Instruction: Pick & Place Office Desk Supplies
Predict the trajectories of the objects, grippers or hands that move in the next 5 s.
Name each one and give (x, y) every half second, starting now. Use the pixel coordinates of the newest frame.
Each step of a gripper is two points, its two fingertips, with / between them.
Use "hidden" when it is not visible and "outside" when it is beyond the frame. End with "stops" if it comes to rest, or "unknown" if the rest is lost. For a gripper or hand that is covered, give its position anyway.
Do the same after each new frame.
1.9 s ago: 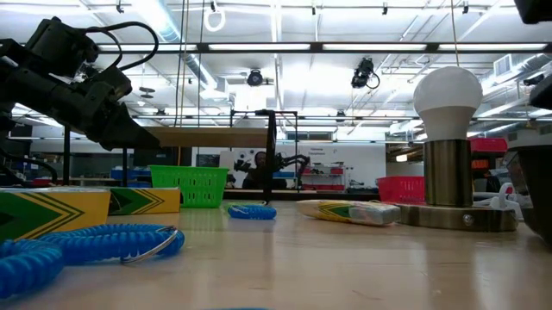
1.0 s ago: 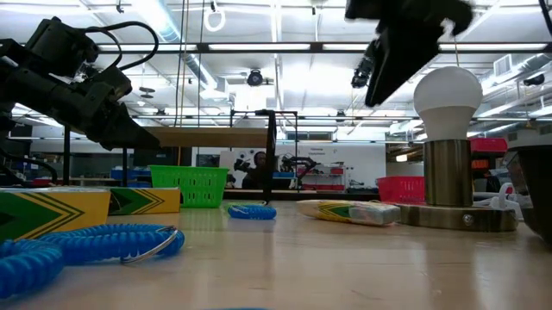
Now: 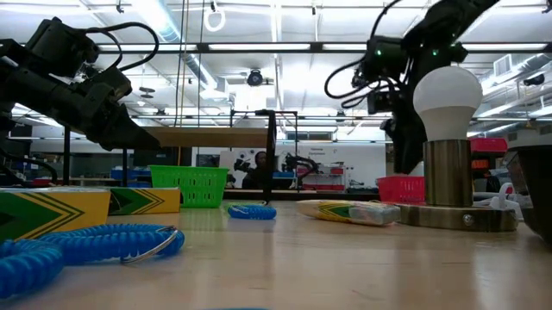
red coil keychain: hidden hidden hidden (390, 199) (378, 172) (371, 86) (430, 34) (549, 96) hidden hidden hidden
robot's right gripper: (404, 176)/(397, 174) (402, 195)/(395, 192) (410, 216)/(402, 213) (404, 208)/(404, 208) (382, 168)/(382, 168) (377, 81)/(377, 81) (444, 20)/(444, 20) outside outside outside (441, 30)/(423, 44)

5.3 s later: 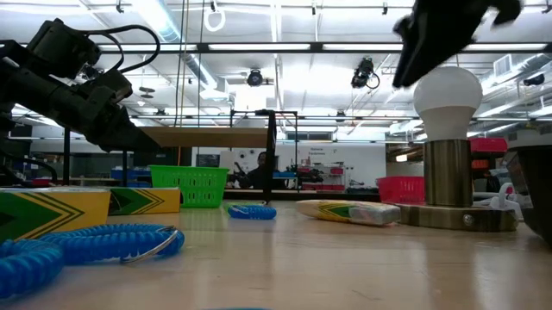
orange coil keychain: hidden hidden hidden hidden hidden (393, 200) (376, 116) (417, 38) hidden hidden hidden
robot's left gripper: (158, 150)/(159, 147) (158, 149)/(159, 147) (159, 149)/(159, 147) (159, 149)/(159, 147) (159, 149)/(159, 147) (159, 149)/(159, 147) (159, 149)/(159, 147) (159, 149)/(159, 147) (159, 149)/(158, 146) (168, 121)/(165, 115) (189, 109)/(177, 98)
robot's right gripper: (401, 90)/(393, 90) (410, 134)/(403, 133) (413, 184)/(405, 185) (414, 209)/(405, 210) (407, 217)/(405, 217) (399, 200)/(399, 200) (375, 131)/(375, 131) (404, 29)/(404, 29) outside/(550, 57) outside outside

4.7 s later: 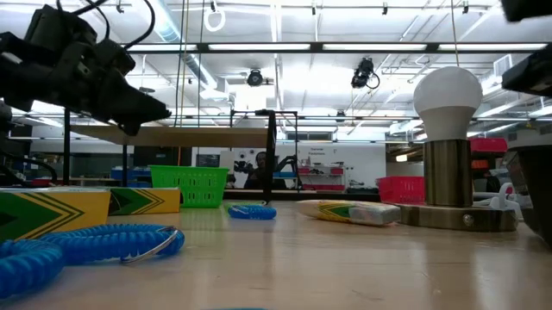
green coil keychain: (241, 207) (241, 207) (241, 207) (241, 207) (241, 207) (246, 206) (258, 206) (267, 199) (271, 151) (296, 46) (309, 41)
robot's left gripper: (171, 111)/(165, 105) (211, 115)/(195, 105) (239, 163)/(219, 168) (237, 203)/(215, 215) (247, 195)/(228, 208) (245, 200)/(225, 210) (261, 202)/(249, 211) (264, 209)/(263, 209) (279, 135)/(279, 135) (289, 19)/(288, 19) (307, 19)/(306, 19)
robot's right gripper: outside outside outside outside outside outside outside outside (497, 33)/(461, 44) outside/(390, 3) (336, 1)/(319, 17)

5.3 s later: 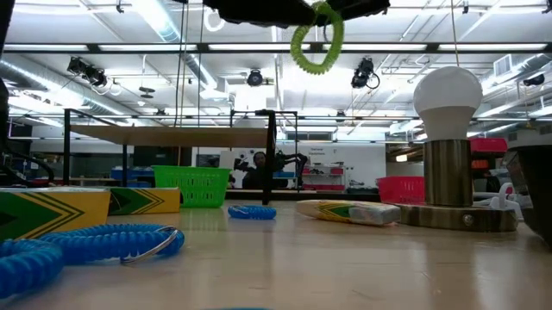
blue coil keychain: (252, 212) (252, 212) (252, 212) (252, 212) (252, 212) (256, 211) (262, 210) (267, 209) (282, 163) (297, 117) (312, 71)
robot's left gripper: (316, 10)/(315, 9) (316, 3)/(315, 2) (308, 43)/(296, 41) (264, 140)/(250, 139) (238, 166)/(218, 165) (252, 211)/(226, 222) (255, 213)/(233, 224) (257, 221)/(255, 222) (259, 171)/(258, 171) (288, 86)/(287, 87) (302, 65)/(301, 65)
robot's right gripper: (329, 7)/(314, 22) (321, 23)/(320, 24) (367, 36)/(365, 37) outside outside outside outside outside outside (401, 37)/(375, 48) (340, 50)/(319, 59)

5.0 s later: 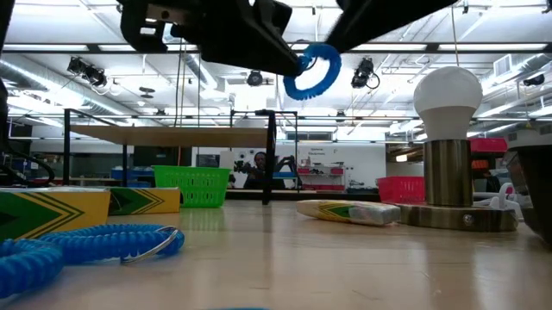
blue coil keychain: (312, 71) (316, 67) (351, 64) hidden hidden hidden hidden hidden hidden hidden hidden
robot's left gripper: (302, 65)/(301, 65) (304, 59)/(304, 59) (309, 55)/(300, 55) (294, 96)/(277, 98) (315, 129)/(304, 133) (339, 125)/(324, 131) (359, 180)/(335, 196) (382, 171)/(358, 189) (392, 179)/(368, 197) (393, 203)/(369, 215) (362, 217)/(358, 218)
robot's right gripper: (340, 50)/(319, 59) (320, 77)/(316, 77) (356, 68)/(354, 68) (494, 64)/(490, 65) outside outside outside outside outside outside outside

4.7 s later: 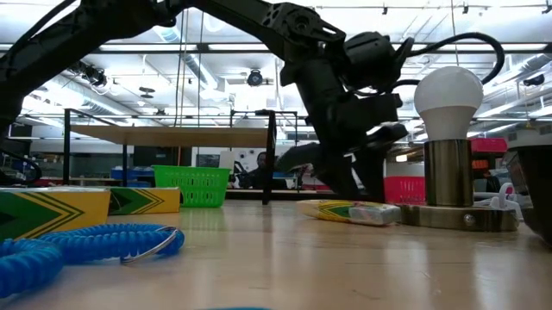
red coil keychain: hidden hidden (356, 195) (350, 186) (353, 107) hidden hidden (323, 2) (344, 7) (342, 5) hidden
brass lamp with white bulb: (452, 156) (458, 153) (463, 151) stops
black plastic bin: (533, 191) (538, 188) (542, 184) stops
robot's left gripper: (376, 211)/(358, 218) (356, 219)/(355, 219) (338, 205)/(337, 205) (339, 177)/(338, 177) (340, 99)/(340, 99) outside outside outside outside outside outside
robot's right gripper: outside outside outside outside outside outside/(475, 6) outside outside outside outside outside

